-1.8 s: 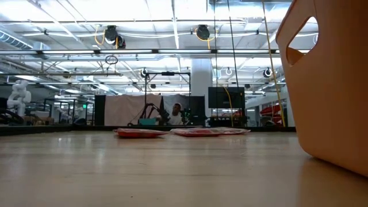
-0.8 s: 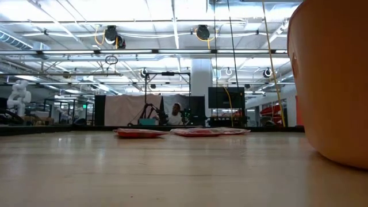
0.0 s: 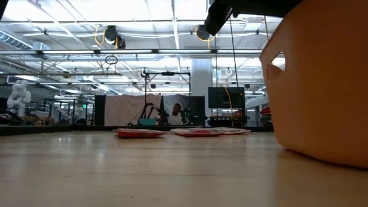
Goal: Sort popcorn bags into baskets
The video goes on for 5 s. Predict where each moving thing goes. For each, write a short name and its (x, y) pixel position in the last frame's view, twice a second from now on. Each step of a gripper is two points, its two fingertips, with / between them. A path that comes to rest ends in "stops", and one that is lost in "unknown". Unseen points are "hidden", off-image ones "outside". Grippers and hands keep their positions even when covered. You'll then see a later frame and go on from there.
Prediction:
red popcorn bag: (141, 133) (141, 133) (141, 133) (141, 133) (141, 133) (141, 133) (141, 133) (141, 133) (141, 132) (156, 123) (175, 106)
robot's left gripper: (330, 10)/(334, 7) outside (257, 31)/(259, 30) (253, 66)/(254, 66) (226, 69)/(227, 69) (146, 96)/(147, 98) (134, 119)/(140, 135) (130, 127)/(134, 141) (134, 138)/(135, 141) (157, 116)/(157, 116) (173, 83)/(173, 83)
robot's right gripper: outside outside outside (347, 63)/(347, 63) (326, 57)/(326, 57) (270, 31)/(270, 31) (258, 20)/(258, 20) (262, 17)/(262, 17) (264, 17)/(264, 17) (279, 6)/(279, 6) (272, 27)/(270, 29)

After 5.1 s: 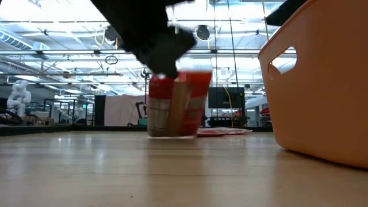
red popcorn bag: (177, 104) (192, 84) (203, 65) (207, 49) (212, 33) (218, 29) (229, 20) (237, 13) hidden hidden hidden
robot's left gripper: (175, 76)/(175, 76) (189, 37)/(189, 37) (201, 11)/(201, 11) outside outside outside outside outside outside outside outside
robot's right gripper: (267, 25)/(264, 28) (249, 30)/(243, 37) (241, 35)/(238, 43) (239, 32)/(238, 38) (249, 27)/(244, 34) (240, 19)/(236, 28) (227, 26)/(227, 27) (253, 6)/(252, 6) outside outside outside

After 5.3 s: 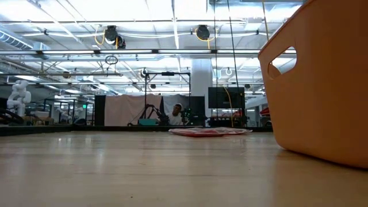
red popcorn bag: hidden hidden hidden hidden hidden hidden hidden hidden (319, 20) (319, 47) (319, 63)

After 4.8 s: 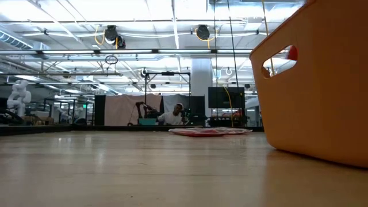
red popcorn bag: (319, 63) hidden hidden hidden hidden hidden (336, 75) stops
robot's left gripper: outside outside outside outside outside outside (252, 11)/outside (203, 76)/(220, 81) (194, 107)/(206, 113) (203, 122)/(214, 128) (190, 136)/(200, 141)
robot's right gripper: outside outside outside outside/(361, 43) outside (340, 68)/(340, 68) (339, 9)/(339, 9) (304, 21)/(304, 21) (288, 31)/(288, 31) (288, 32)/(288, 32) (294, 29)/(294, 29)

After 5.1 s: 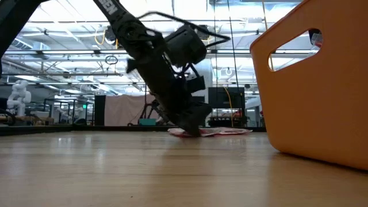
red popcorn bag: (194, 132) (193, 134) (193, 134) (195, 134) (204, 133) (212, 123) (219, 106) (227, 89) (244, 65) (253, 49) (259, 40)
robot's left gripper: (189, 135)/(196, 140) (185, 100)/(190, 101) (177, 108)/(189, 113) (169, 136)/(184, 143) (183, 145)/(186, 146) (196, 119)/(196, 119) (205, 83)/(205, 83) (218, 51)/(218, 51) (232, 18)/(232, 18) (239, 1)/(239, 1) outside
robot's right gripper: (296, 29)/(296, 29) (296, 29)/(296, 29) (296, 30)/(296, 30) (296, 30)/(296, 30) (299, 29)/(299, 29) (303, 30)/(303, 30) (290, 40)/(289, 41) (278, 55)/(273, 57) (271, 59)/(266, 63) (259, 44)/(259, 46) (269, 37)/(267, 38)

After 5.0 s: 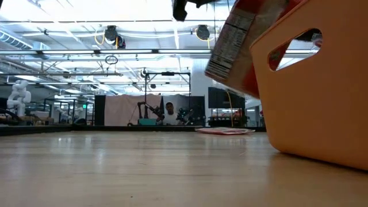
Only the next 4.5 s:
red popcorn bag: (259, 40) (270, 21) (279, 5) (281, 4) (283, 2) (286, 3) (290, 2) hidden hidden hidden
robot's right gripper: (269, 37)/(267, 38) (290, 9)/(289, 8) outside outside outside outside outside outside outside outside

